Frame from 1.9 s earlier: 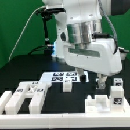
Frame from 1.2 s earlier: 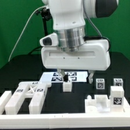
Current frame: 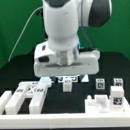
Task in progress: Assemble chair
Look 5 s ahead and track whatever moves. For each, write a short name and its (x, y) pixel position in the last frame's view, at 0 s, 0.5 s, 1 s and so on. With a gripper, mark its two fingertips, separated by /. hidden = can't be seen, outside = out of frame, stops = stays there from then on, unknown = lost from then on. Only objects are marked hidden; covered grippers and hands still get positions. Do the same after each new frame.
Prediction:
white chair leg: (67, 84) (67, 84) (67, 84) (67, 84) (67, 84) (71, 73) (77, 68) (88, 68) (91, 72) (98, 77) (94, 84)
gripper: (58, 83)/(77, 82) (55, 83)/(73, 83) (56, 83)/(73, 84) (61, 83)/(73, 84) (63, 83)/(70, 84) (69, 70)/(78, 70) (67, 65)/(75, 66) (83, 64)/(93, 65) (90, 71)/(100, 71) (94, 73)/(105, 73) (86, 81)/(97, 81)

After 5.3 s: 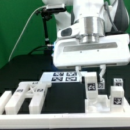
white chair leg: (91, 87) (91, 91) (92, 94) (92, 96) (92, 96) (92, 96) (92, 96) (91, 96) (90, 96) (92, 97) (94, 97)
gripper: (86, 83)/(97, 82) (84, 89)/(95, 89) (87, 92)/(98, 92) (85, 92)/(98, 92) (80, 92)/(103, 92) (77, 84)/(102, 83) (80, 87)/(106, 86) (78, 92)/(98, 92) (83, 91)/(93, 92) (90, 91)/(94, 95) (91, 90)/(96, 96)

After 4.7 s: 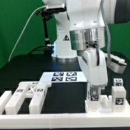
white chair leg: (94, 97) (93, 97) (93, 97) (91, 97) (92, 97) (94, 98) (92, 98) (92, 98) (94, 98) (94, 98) (92, 98)
gripper: (92, 91)/(94, 95) (87, 90)/(101, 96) (80, 91)/(103, 93) (84, 92)/(96, 93) (93, 92)/(99, 95) (96, 92)/(98, 97) (85, 90)/(103, 95) (81, 94)/(103, 97) (88, 94)/(95, 96) (90, 94)/(89, 97) (88, 93)/(95, 96)

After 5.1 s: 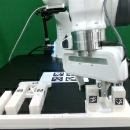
gripper: (87, 92)/(97, 96) (80, 93)/(103, 95) (85, 94)/(99, 95) (88, 93)/(96, 96) (94, 93)/(94, 97) (89, 91)/(102, 98) (84, 92)/(105, 96) (81, 94)/(101, 97) (87, 94)/(95, 97) (89, 93)/(89, 97) (91, 91)/(95, 100)

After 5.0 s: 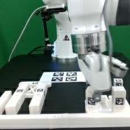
white chair seat with attached leg: (107, 102) (107, 102) (107, 102) (107, 102) (107, 102) (106, 102) (107, 102) (107, 102) (106, 102) (106, 101) (104, 102)
gripper: (91, 91)/(95, 100) (88, 91)/(104, 97) (86, 95)/(101, 98) (91, 94)/(97, 97) (96, 95)/(95, 99) (94, 94)/(96, 102) (89, 94)/(103, 100) (83, 97)/(104, 101) (89, 98)/(97, 100) (93, 97)/(97, 102) (94, 97)/(93, 102)

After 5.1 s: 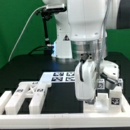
gripper: (94, 97)/(92, 102) (94, 82)/(93, 91) (94, 82)/(93, 91) (89, 77)/(97, 83) (87, 77)/(102, 81) (73, 82)/(97, 81) (70, 85)/(93, 84) (73, 101)/(95, 102) (73, 108)/(96, 109) (81, 108)/(88, 109) (84, 108)/(85, 108)

